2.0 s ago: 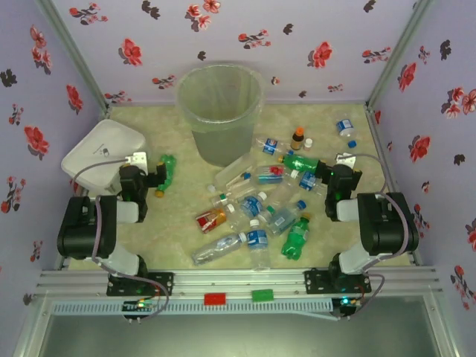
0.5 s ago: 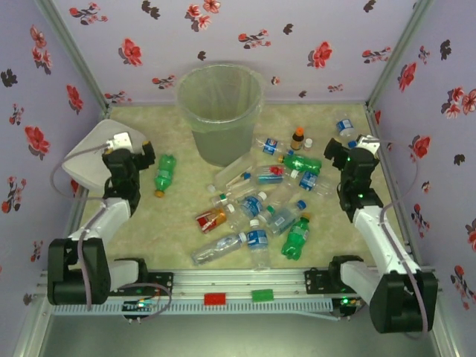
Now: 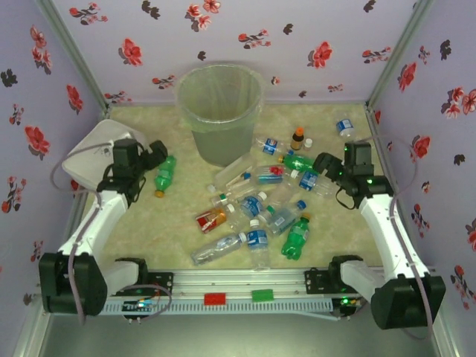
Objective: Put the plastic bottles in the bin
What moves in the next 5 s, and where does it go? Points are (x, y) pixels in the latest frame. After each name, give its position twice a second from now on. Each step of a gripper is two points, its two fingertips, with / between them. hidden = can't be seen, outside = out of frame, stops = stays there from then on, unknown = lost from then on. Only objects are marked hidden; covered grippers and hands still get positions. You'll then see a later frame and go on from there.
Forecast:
green bottle with yellow cap: (296, 238) (296, 238) (295, 237) (293, 234) (292, 171) (254, 89) (226, 94) hidden hidden hidden hidden
robot's left gripper: (134, 158)/(157, 144) (174, 162)/(194, 151) (178, 161)/(198, 150) (170, 164)/(190, 153) (154, 162)/(173, 148) (149, 171)/(168, 156) (147, 176)/(167, 162) (145, 178)/(166, 164) (137, 175)/(158, 160) (137, 169)/(159, 155) (146, 166)/(169, 154)
robot's right gripper: (321, 162)/(346, 174) (291, 214)/(314, 222) (284, 230)/(303, 238) (286, 226)/(300, 232) (283, 161)/(298, 166) (246, 82)/(260, 84) (219, 90)/(232, 92) (211, 82)/(236, 83) (226, 74)/(254, 75) (261, 137)/(287, 139) (275, 156)/(301, 163)

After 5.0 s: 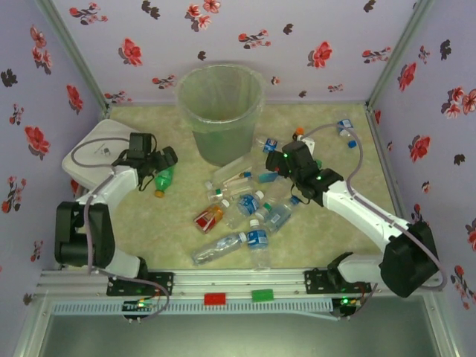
green bottle with yellow cap: (164, 174) (164, 174) (163, 167) (162, 160) (177, 115) (194, 81) (220, 88) (228, 115) hidden hidden hidden
robot's left gripper: (146, 166)/(169, 154) (154, 174)/(176, 166) (159, 174)/(174, 170) (154, 159)/(168, 155) (144, 108)/(158, 103) (193, 73)/(206, 71) (216, 84)/(229, 84) (213, 86)/(233, 85) (173, 117)/(199, 114) (161, 157)/(184, 147) (163, 161)/(185, 150)
robot's right gripper: (275, 156)/(301, 163) (276, 161)/(302, 168) (280, 157)/(306, 165) (283, 158)/(308, 167) (280, 161)/(304, 170) (279, 163)/(303, 173) (282, 164)/(306, 174) (287, 166)/(312, 175) (312, 148)/(340, 157) (333, 128)/(358, 135) (338, 125)/(361, 130)

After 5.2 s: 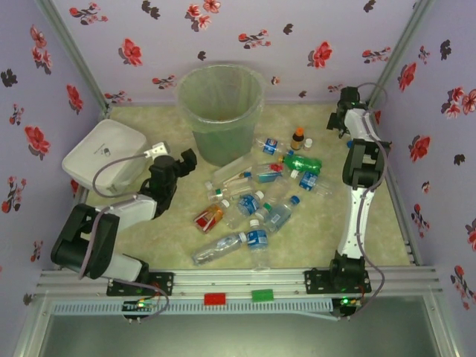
small blue-label bottle with blue cap: (345, 129) (344, 129) (339, 124) (323, 106) (282, 103) (240, 99) hidden hidden hidden hidden hidden
robot's left gripper: (165, 159)/(186, 148) (165, 158)/(186, 147) (162, 155)/(183, 143) (160, 161)/(181, 149) (161, 172)/(181, 160) (160, 175)/(181, 165) (159, 178)/(181, 169) (170, 179)/(192, 174) (195, 201)/(217, 206) (208, 226)/(230, 237) (214, 228)/(235, 241)
robot's right gripper: (337, 126)/(360, 131) (335, 131)/(351, 135) (333, 131)/(345, 135) (311, 106)/(321, 112) (247, 93)/(259, 94) (213, 85)/(226, 85) (208, 85)/(234, 84) (232, 99)/(260, 96) (270, 149)/(298, 150) (273, 146)/(302, 149) (275, 146)/(304, 149)

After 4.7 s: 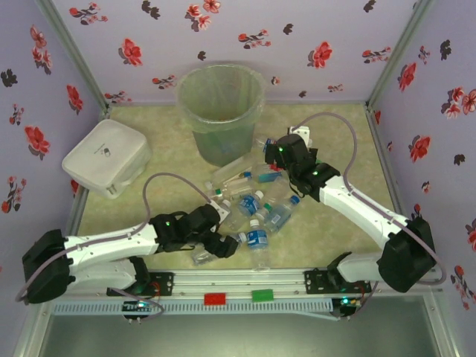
clear bottle with white cap: (218, 248) (218, 248) (218, 248) (217, 247) (215, 246) (220, 226) (214, 153) (207, 80) (223, 81) hidden hidden
orange bottle with red label: (210, 217) (210, 217) (210, 218) (208, 217) (203, 210) stops
robot's left gripper: (214, 228)/(235, 241) (207, 231)/(228, 243) (202, 239)/(221, 250) (204, 241)/(223, 253) (210, 243)/(222, 250) (212, 224)/(223, 230) (195, 155)/(207, 157) (193, 74)/(206, 77) (215, 78)/(226, 81) (208, 90)/(231, 98) (196, 88)/(226, 96)
robot's right gripper: (274, 146)/(303, 149) (276, 145)/(305, 148) (277, 143)/(306, 146) (278, 143)/(307, 147) (279, 145)/(308, 148) (279, 146)/(307, 150) (280, 145)/(309, 150) (281, 156)/(308, 160) (287, 158)/(314, 164) (289, 158)/(317, 164) (290, 163)/(317, 169)

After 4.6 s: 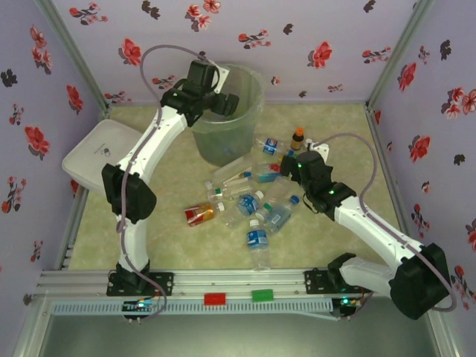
clear bottle with blue cap: (280, 215) (280, 215) (280, 215) (280, 215) (283, 219) (279, 204) (263, 163) (248, 121) (227, 91) (220, 96) (218, 116)
robot's left gripper: (207, 89)/(232, 97) (193, 94)/(222, 101) (166, 151)/(193, 150) (175, 172)/(197, 163) (177, 169)/(198, 161) (177, 170)/(198, 161) (177, 170)/(198, 161) (171, 169)/(192, 160) (165, 175)/(186, 165) (162, 177)/(183, 166) (161, 179)/(182, 169)
robot's right gripper: (290, 158)/(317, 164) (288, 165)/(314, 171) (279, 184)/(303, 195) (275, 200)/(297, 214) (272, 206)/(289, 218) (281, 212)/(292, 222) (281, 200)/(291, 207) (255, 130)/(268, 132) (218, 82)/(232, 80) (209, 91)/(228, 88) (207, 85)/(235, 80)

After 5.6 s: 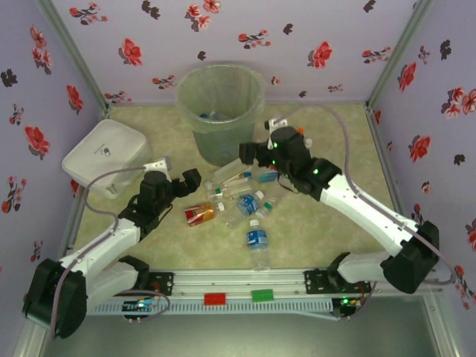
blue-label bottle with white cap: (258, 245) (258, 245) (258, 245) (258, 245) (253, 189) (249, 132) (229, 75) (225, 97) (227, 120) stops
robot's left gripper: (173, 176)/(194, 168) (188, 168)/(209, 163) (190, 166)/(210, 159) (188, 165)/(208, 157) (185, 165)/(205, 158) (182, 169)/(204, 162) (178, 171)/(200, 165) (176, 177)/(198, 170) (179, 179)/(201, 173) (190, 185)/(213, 183) (198, 206)/(222, 209)
robot's right gripper: (244, 144)/(272, 141) (239, 205)/(266, 204) (240, 232)/(267, 230) (247, 238)/(265, 237) (243, 220)/(258, 218) (244, 136)/(260, 135) (218, 62)/(233, 59) (211, 86)/(229, 84) (221, 80)/(249, 77) (264, 138)/(291, 139) (277, 149)/(302, 156)

